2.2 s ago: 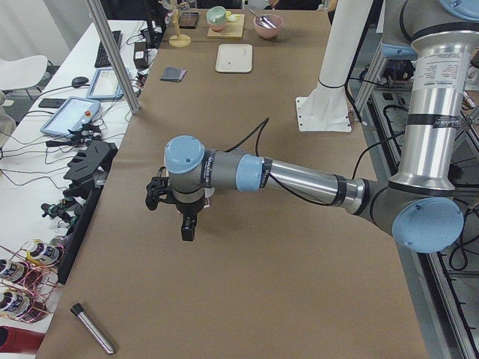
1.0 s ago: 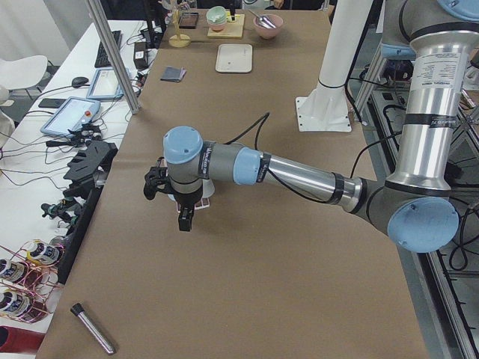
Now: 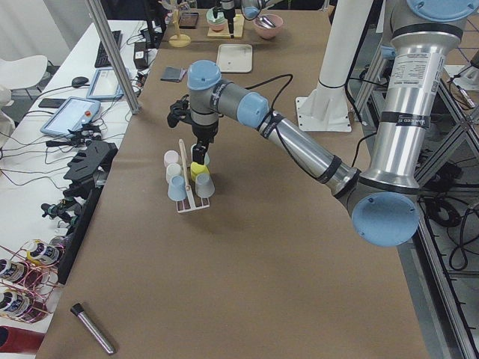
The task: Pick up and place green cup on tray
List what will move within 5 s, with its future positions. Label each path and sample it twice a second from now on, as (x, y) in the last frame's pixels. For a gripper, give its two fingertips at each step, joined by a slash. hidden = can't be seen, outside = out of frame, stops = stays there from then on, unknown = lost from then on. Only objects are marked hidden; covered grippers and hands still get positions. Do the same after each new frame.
robot's left gripper: (201, 164)/(210, 144) (212, 134)/(227, 121) (217, 122)/(235, 118) (214, 120)/(233, 127) (207, 127)/(221, 142) (205, 133)/(215, 150) (206, 140)/(215, 156) (204, 143)/(212, 157) (202, 144)/(209, 158) (200, 145)/(208, 158) (199, 146)/(206, 160)
robot's right gripper: (234, 39)/(234, 32) (236, 45)/(237, 38) (237, 47)/(238, 40) (239, 47)/(240, 41) (240, 47)/(240, 43) (239, 47)/(240, 44) (239, 47)/(240, 45) (239, 46)/(239, 46) (238, 46)/(238, 45) (236, 43)/(236, 42) (234, 39)/(234, 39)

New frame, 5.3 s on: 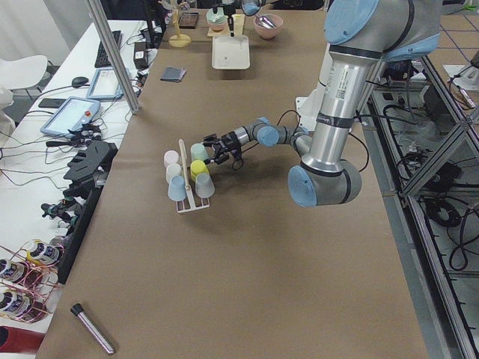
pale green cup: (200, 154) (200, 154) (199, 153) (198, 149) (195, 140) (192, 131) (196, 120) (201, 109) (216, 103) (232, 97) (235, 97)
cream rectangular tray: (231, 52) (227, 62) (223, 72) (223, 83) (228, 97) (232, 111) (232, 116) (232, 121) stops
robot's left gripper: (197, 149)/(204, 163) (194, 153)/(201, 166) (192, 149)/(199, 163) (190, 152)/(196, 162) (186, 144)/(191, 155) (185, 126)/(190, 138) (185, 107)/(189, 124) (192, 102)/(196, 118) (213, 103)/(221, 110) (229, 97)/(240, 98) (229, 95)/(241, 93)
robot's right gripper: (234, 38)/(234, 37) (228, 38)/(228, 38) (225, 51)/(226, 51) (230, 67)/(230, 67) (234, 81)/(234, 81) (237, 91)/(237, 91) (239, 96)/(239, 96) (237, 97)/(238, 94) (227, 81)/(228, 75) (233, 59)/(232, 54) (239, 41)/(237, 36)

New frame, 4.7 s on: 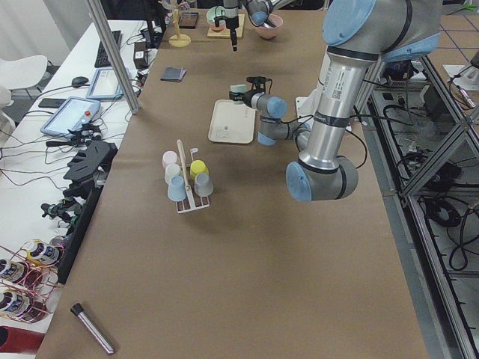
pale green cup: (238, 94) (233, 99) (230, 103) (227, 106) (229, 107) (231, 108) (233, 108) (234, 108) (234, 108) (234, 108) hidden
robot's left gripper: (231, 94)/(242, 93) (227, 100)/(238, 97) (222, 106)/(232, 102) (221, 108)/(232, 104) (225, 108)/(235, 104) (226, 108)/(236, 104) (228, 109)/(238, 105) (228, 110)/(239, 105) (227, 111)/(241, 105) (228, 103)/(243, 97) (213, 93)/(228, 87)
robot's right gripper: (236, 51)/(235, 47) (240, 32)/(238, 27) (242, 18)/(240, 12) (244, 11)/(245, 6) (243, 6)/(246, 1) stops

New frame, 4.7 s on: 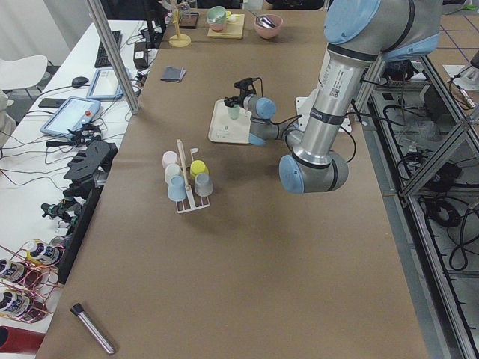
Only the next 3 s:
robot's left gripper: (226, 98)/(241, 92) (202, 96)/(217, 91) (161, 113)/(176, 108) (145, 181)/(155, 164) (177, 242)/(180, 217) (192, 260)/(193, 233) (192, 263)/(193, 235)

